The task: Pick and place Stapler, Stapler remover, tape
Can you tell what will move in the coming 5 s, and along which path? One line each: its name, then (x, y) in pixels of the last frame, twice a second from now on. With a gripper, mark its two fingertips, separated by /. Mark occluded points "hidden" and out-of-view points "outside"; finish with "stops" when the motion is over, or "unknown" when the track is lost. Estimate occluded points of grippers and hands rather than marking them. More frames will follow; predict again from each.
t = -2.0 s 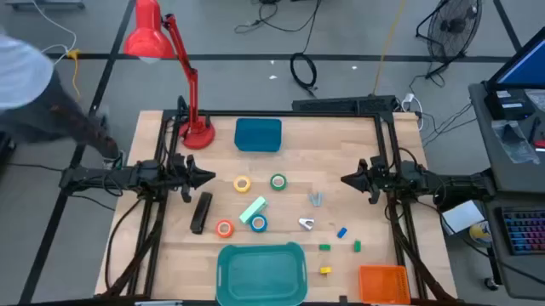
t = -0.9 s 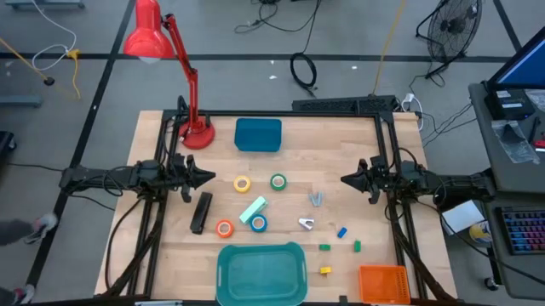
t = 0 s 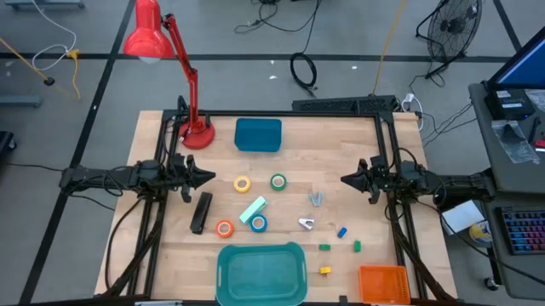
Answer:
robot's left gripper: (217, 176)/(216, 177) (217, 176)/(216, 177) (217, 176)/(216, 177) (217, 176)/(216, 177) (193, 141)/(193, 141) (163, 126)/(162, 126) (181, 145)/(180, 146) (213, 168)/(213, 169) (218, 174)/(218, 175) stops
robot's right gripper: (339, 183)/(339, 183) (339, 183)/(339, 183) (339, 183)/(339, 183) (339, 183)/(339, 183) (339, 183)/(339, 183) (339, 183)/(339, 183) (339, 183)/(339, 183) (339, 183)/(339, 183) (353, 146)/(353, 146) (371, 131)/(371, 131) (383, 129)/(383, 129)

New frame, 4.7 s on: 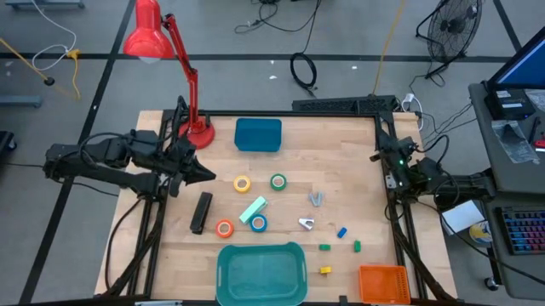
yellow tape roll: (242, 184) (242, 184) (242, 184) (242, 184) (242, 184) (242, 184) (242, 184) (242, 184) (245, 180) (249, 176) (253, 172)
robot's left gripper: (217, 177)/(217, 178) (219, 174)/(219, 175) (224, 178)/(224, 179) (220, 181)/(220, 181) (220, 181)/(223, 188) (229, 173)/(235, 182) (233, 173)/(238, 180) (232, 176)/(238, 185) (232, 179)/(236, 185) (236, 183)/(237, 185) (252, 159)/(253, 161)
robot's right gripper: (372, 131)/(372, 131) (366, 146)/(366, 146) (309, 169)/(309, 169) (335, 181)/(336, 181) (311, 200)/(316, 199) (307, 201)/(312, 199) (307, 200)/(312, 198) (307, 200)/(312, 198) stops

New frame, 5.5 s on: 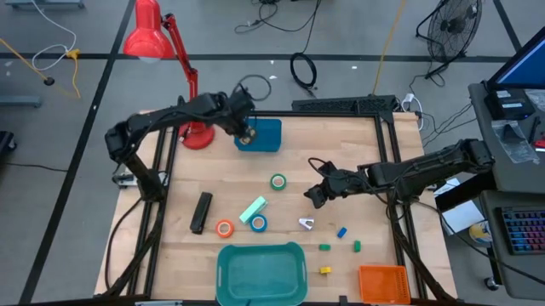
yellow tape roll: (248, 136) (249, 135) (250, 135) (248, 136) (245, 137) (245, 133) (249, 125) (256, 119) (257, 116) (259, 124) (260, 129)
robot's left gripper: (242, 129)/(244, 130) (242, 135)/(244, 136) (241, 129)/(242, 130) (249, 124)/(250, 126) (246, 132)/(246, 134) (243, 125)/(244, 127) (244, 116)/(245, 117) (257, 115)/(258, 116) (250, 117)/(251, 118) (257, 119)/(258, 120) (253, 130)/(254, 131)
robot's right gripper: (304, 194)/(308, 191) (304, 193)/(308, 189) (302, 192)/(305, 188) (300, 191)/(304, 188) (300, 189)/(303, 186) (300, 189)/(303, 186) (300, 188)/(303, 185) stops

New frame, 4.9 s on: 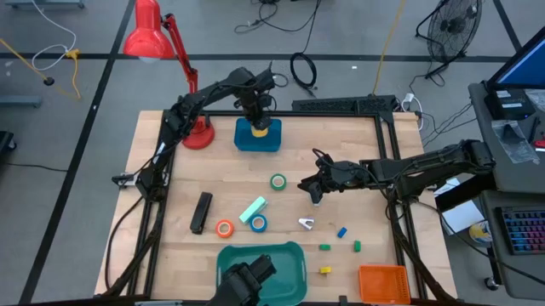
large teal tray: (261, 275) (261, 274) (261, 274) (261, 274) (261, 274) (261, 274) (261, 274) (261, 274) (255, 274) (226, 275) (215, 273)
robot's left gripper: (254, 129)/(255, 130) (255, 127)/(257, 129) (256, 124)/(259, 127) (256, 122)/(259, 124) (252, 120)/(259, 125) (253, 117)/(256, 120) (247, 151)/(247, 151) (232, 197)/(232, 197) (228, 215)/(228, 215) (219, 218)/(219, 218) (213, 217)/(213, 217)
robot's right gripper: (298, 185)/(301, 182) (298, 185)/(301, 181) (298, 185)/(301, 181) (298, 186)/(301, 183) (298, 186)/(301, 183) (298, 190)/(301, 186) (314, 219)/(315, 218) (321, 243)/(321, 243) (295, 267)/(295, 267) (265, 264)/(265, 264) (259, 258)/(259, 258)

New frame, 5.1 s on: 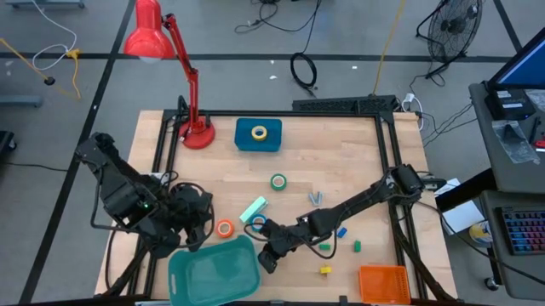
large teal tray: (214, 272) (212, 272) (210, 271) (210, 271) (203, 270) (186, 269) (186, 269) (186, 269) (184, 271) stops
robot's left gripper: (213, 216)/(213, 216) (215, 214)/(215, 214) (213, 245)/(213, 245) (185, 285)/(185, 285) (161, 271)/(161, 271) (147, 254)/(147, 254) (171, 245)/(171, 245) (212, 213)/(212, 213) (220, 235)/(220, 235) (224, 231)/(224, 231) (211, 255)/(211, 255)
robot's right gripper: (259, 259)/(259, 259) (256, 259)/(256, 259) (256, 250)/(256, 250) (259, 239)/(259, 239) (259, 229)/(259, 229) (259, 230)/(259, 230) (258, 229)/(258, 229) (266, 217)/(266, 217) stops

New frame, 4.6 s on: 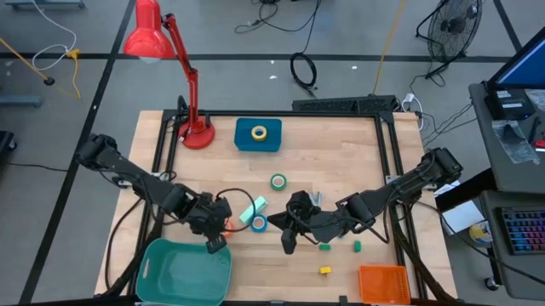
robot's left gripper: (225, 231)/(225, 231) (212, 256)/(212, 256) (224, 249)/(224, 249) (216, 251)/(216, 251) (223, 229)/(223, 229) (241, 189)/(242, 190) (254, 164)/(254, 165) (260, 158)/(260, 158) (259, 159)/(260, 159) (259, 161)/(260, 162) (259, 164)/(260, 165)
robot's right gripper: (268, 219)/(268, 219) (269, 217)/(269, 217) (268, 215)/(268, 215) (269, 215)/(269, 215) (273, 215)/(273, 215) (297, 190)/(297, 190) (307, 164)/(308, 163) (304, 156)/(309, 152) (304, 179)/(308, 176) (318, 190)/(323, 186) (321, 192)/(326, 189)

